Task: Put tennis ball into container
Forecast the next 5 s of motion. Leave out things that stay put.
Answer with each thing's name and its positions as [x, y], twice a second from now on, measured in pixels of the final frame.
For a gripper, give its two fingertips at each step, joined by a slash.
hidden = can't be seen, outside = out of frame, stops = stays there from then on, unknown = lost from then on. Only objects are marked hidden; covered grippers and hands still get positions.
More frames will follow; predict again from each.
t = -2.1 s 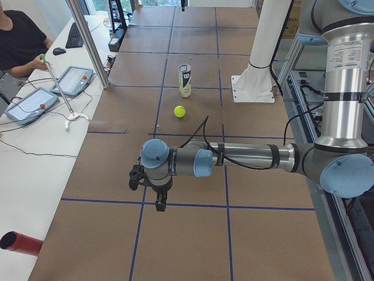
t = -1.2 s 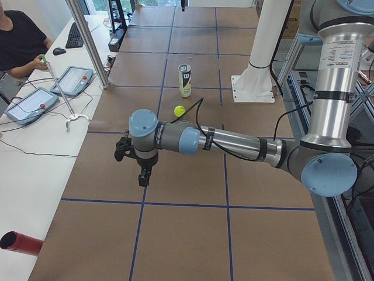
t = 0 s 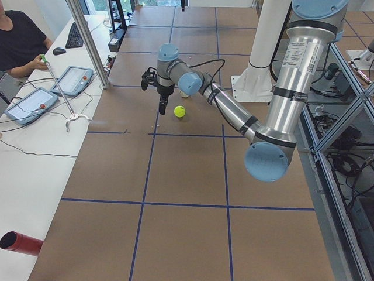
yellow tennis ball: [179, 111] [179, 111] [179, 111] [179, 111] [179, 111] [179, 111] [179, 111] [179, 111] [179, 111] [177, 106] [177, 95]
robot's left gripper: [163, 114]/[166, 101] [169, 109]/[172, 96] [175, 109]/[176, 98] [176, 112]/[176, 101] [178, 114]/[178, 103] [183, 116]/[183, 105] [182, 117]/[182, 106] [180, 117]/[181, 107] [180, 117]/[180, 107] [177, 113]/[178, 106] [175, 101]/[175, 94]

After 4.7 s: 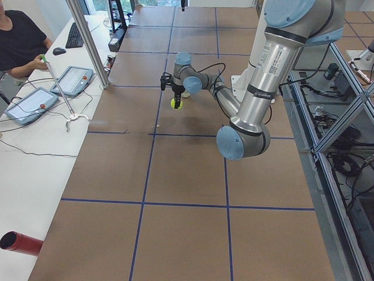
yellow tennis ball: [176, 104] [177, 90] [177, 76] [180, 70] [182, 64] [184, 62] [184, 67] [185, 71] stops
robot's left gripper: [176, 109]/[176, 102] [175, 96]/[174, 89] [177, 83]/[177, 75] [183, 70]/[182, 63] [186, 64]/[184, 57] [184, 66]/[182, 60] [184, 68]/[183, 60] [185, 68]/[183, 58] [180, 75]/[181, 64] [151, 101]/[155, 89] [140, 150]/[148, 136]

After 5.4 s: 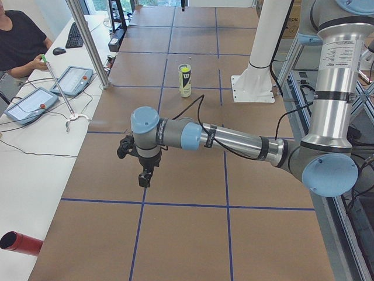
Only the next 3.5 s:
robot's left gripper: [148, 185]/[157, 167] [158, 206]/[165, 186] [160, 209]/[166, 188] [160, 209]/[166, 188] [162, 210]/[167, 189] stops

